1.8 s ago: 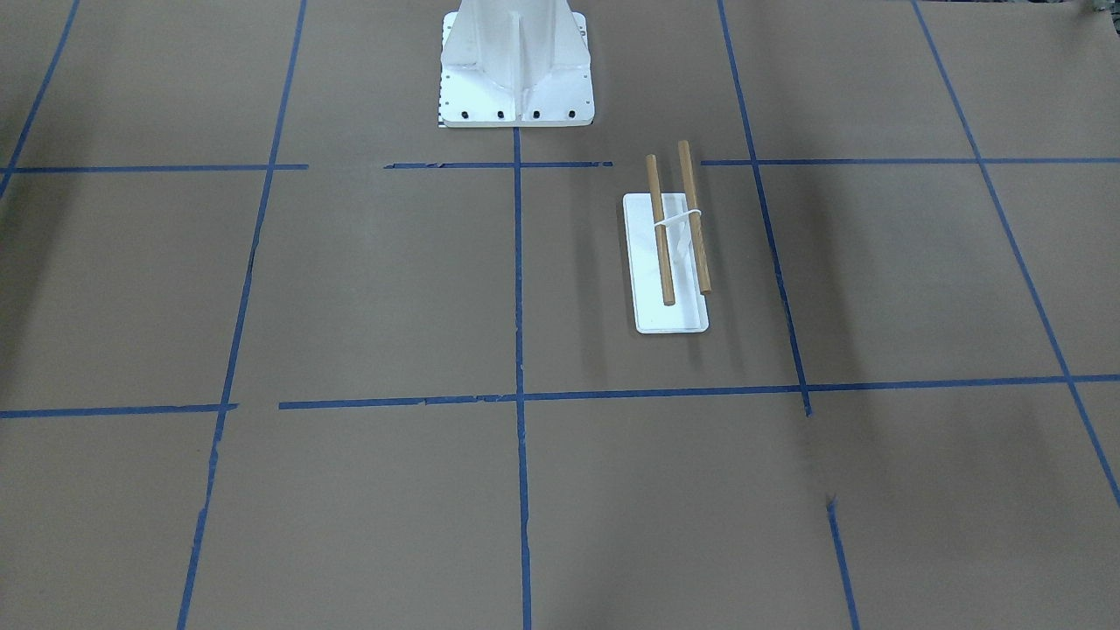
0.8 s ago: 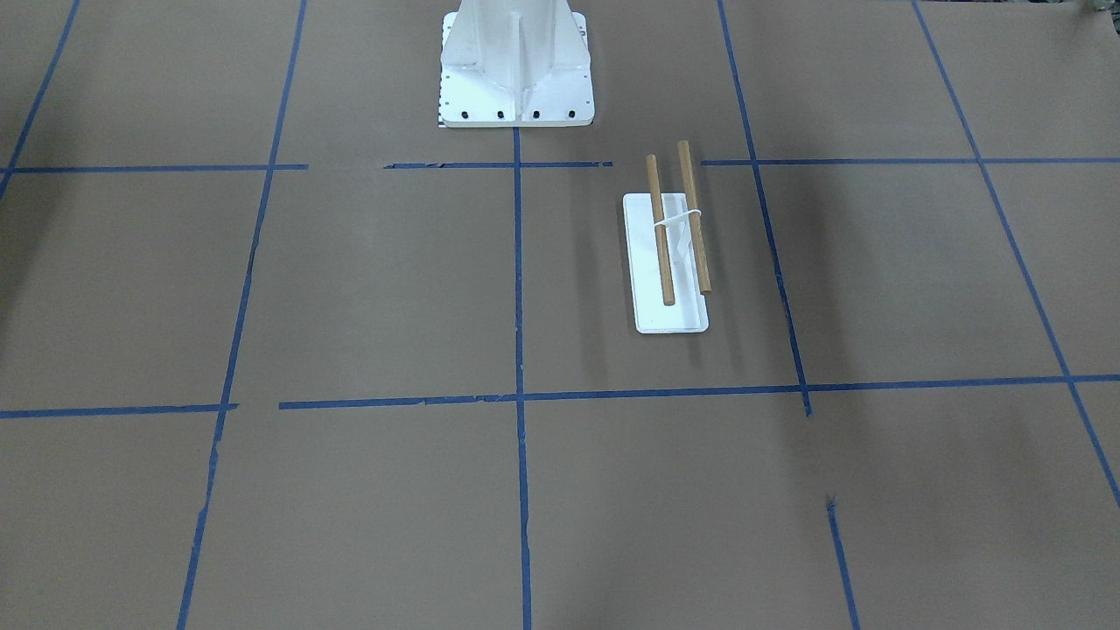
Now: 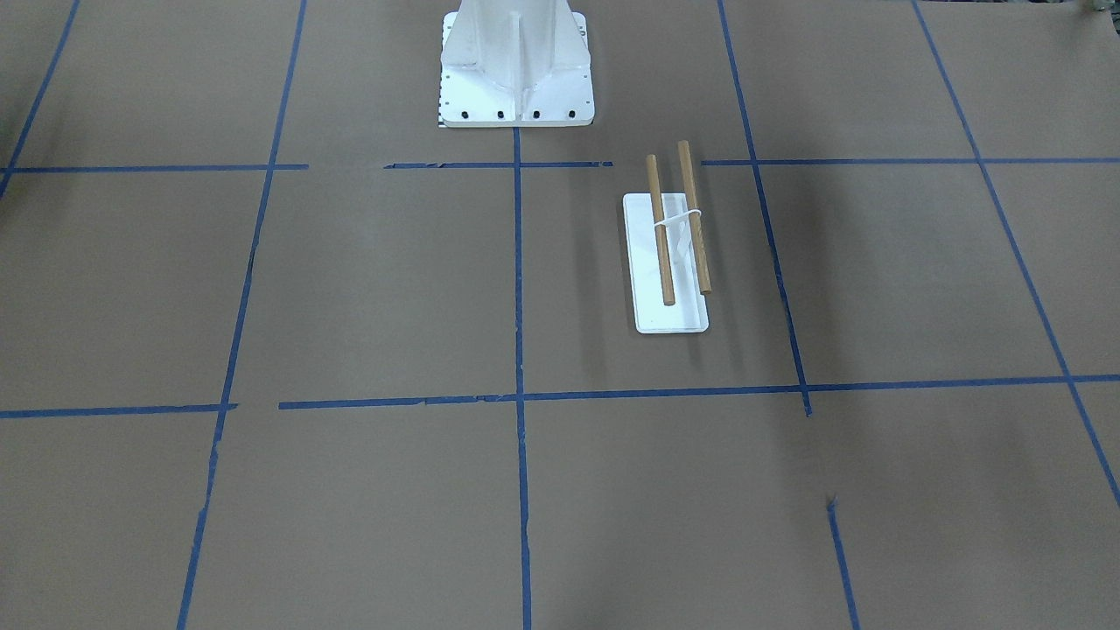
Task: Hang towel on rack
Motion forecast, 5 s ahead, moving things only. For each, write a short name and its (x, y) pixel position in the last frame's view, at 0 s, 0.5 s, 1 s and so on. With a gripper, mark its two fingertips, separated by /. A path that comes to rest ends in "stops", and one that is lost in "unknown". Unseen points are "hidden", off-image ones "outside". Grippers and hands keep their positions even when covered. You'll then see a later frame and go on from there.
purple towel: hidden hidden hidden hidden (2, 347) (141, 320) (309, 289) (428, 264) (453, 254) (477, 244) (497, 236)
robot's left gripper: outside outside outside outside outside/(1091, 290) (976, 333)/(902, 312) (797, 292)/(738, 285) (651, 261)/(598, 264) (577, 226)/(522, 227) (555, 219)/(504, 219) (542, 218)/(503, 218)
robot's right gripper: outside outside outside outside outside (76, 347)/(67, 351) (298, 292)/(290, 295) (427, 244)/(419, 247) (467, 232)/(460, 235) (476, 225)/(469, 228) (480, 222)/(473, 225)

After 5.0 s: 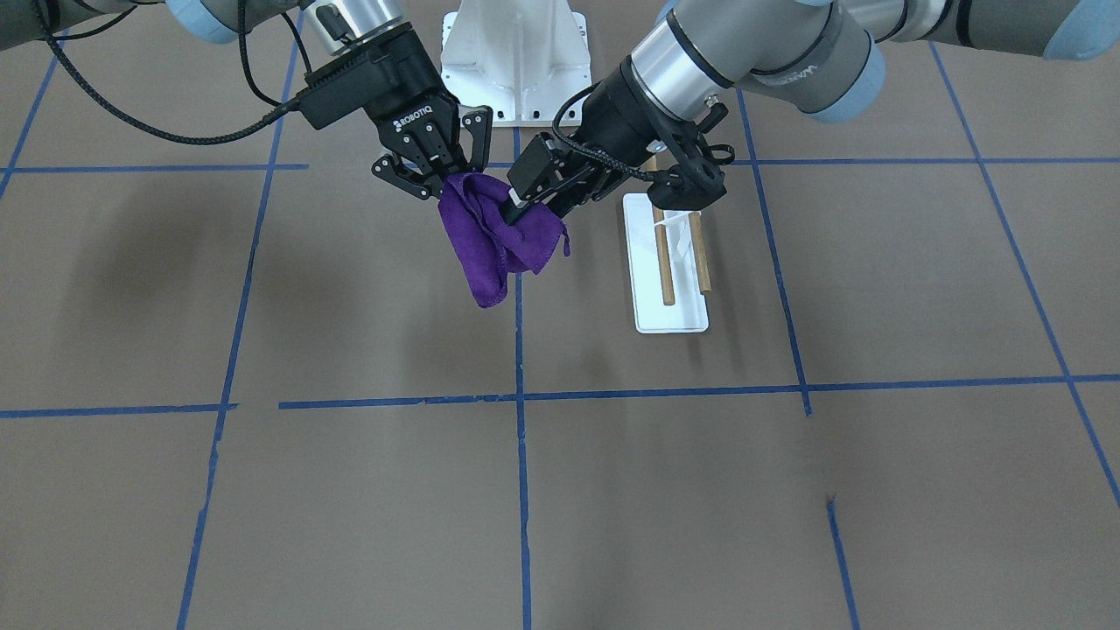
purple towel: (497, 236) (497, 240) (505, 251) (514, 262) (522, 267) (527, 224) (596, 226) (665, 228) (704, 233) (701, 241) (682, 249)
robot's left gripper: (542, 218)/(503, 218) (522, 216)/(520, 216) (521, 214)/(520, 214) (521, 206)/(520, 206) (515, 180)/(515, 180) (522, 96)/(522, 96) (590, 84)/(590, 84) (742, 156)/(741, 157) (832, 195)/(831, 196) (833, 206)/(825, 213) (873, 187)/(821, 221)
robot's right gripper: (480, 222)/(473, 225) (480, 222)/(473, 225) (492, 211)/(452, 229) (446, 204)/(374, 228) (325, 188)/(244, 202) (131, 193)/(36, 200) outside outside outside outside outside

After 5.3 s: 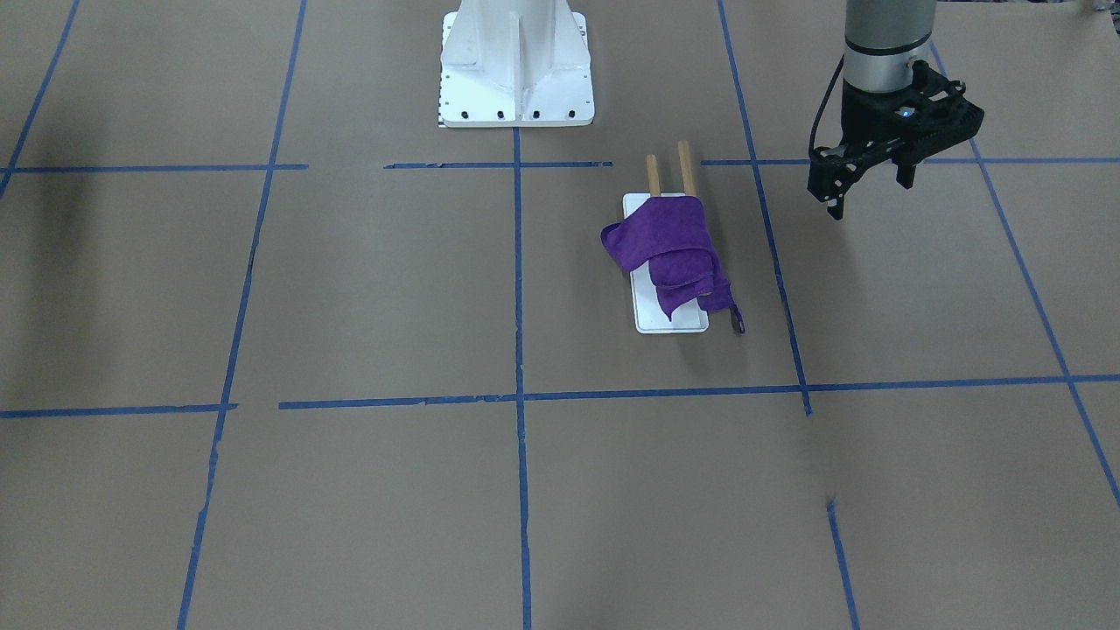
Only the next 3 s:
robot's left gripper: (900, 190)/(836, 218) (1039, 227)/(955, 239) outside outside stops

